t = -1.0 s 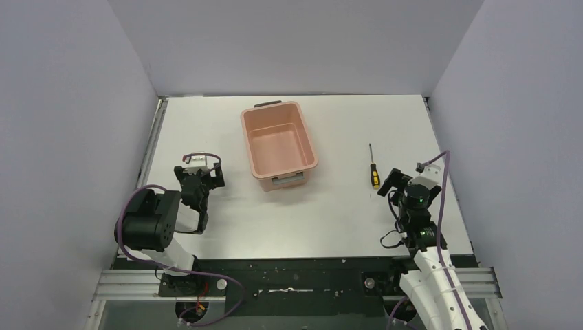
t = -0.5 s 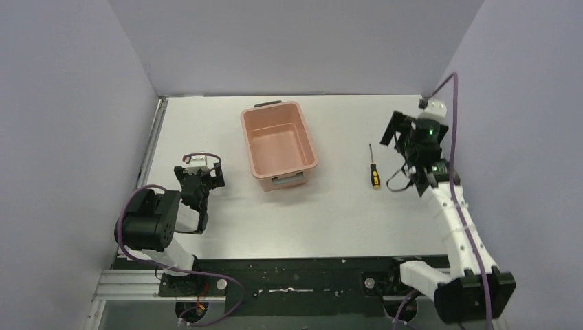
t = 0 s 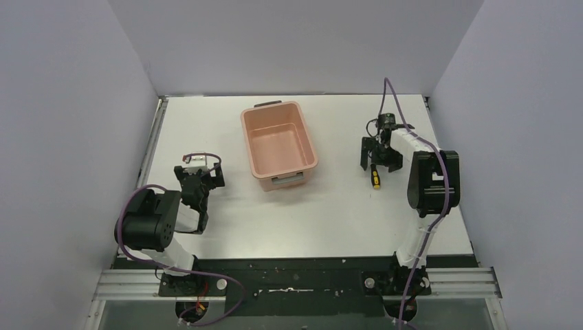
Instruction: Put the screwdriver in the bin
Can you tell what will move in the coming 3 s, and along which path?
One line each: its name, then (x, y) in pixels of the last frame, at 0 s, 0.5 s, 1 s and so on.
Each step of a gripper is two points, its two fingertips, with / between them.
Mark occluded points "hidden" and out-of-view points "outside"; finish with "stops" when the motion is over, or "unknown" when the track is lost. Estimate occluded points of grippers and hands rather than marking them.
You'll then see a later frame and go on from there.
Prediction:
black and yellow screwdriver: (373, 167) (376, 165) (368, 103) hidden hidden (282, 156) (282, 156)
right gripper: (364, 168)/(394, 170) (374, 167)/(381, 167) (365, 105)/(372, 106) (310, 131)/(316, 131) (280, 165)/(286, 163) (276, 148)/(307, 143) (331, 115)/(379, 117)

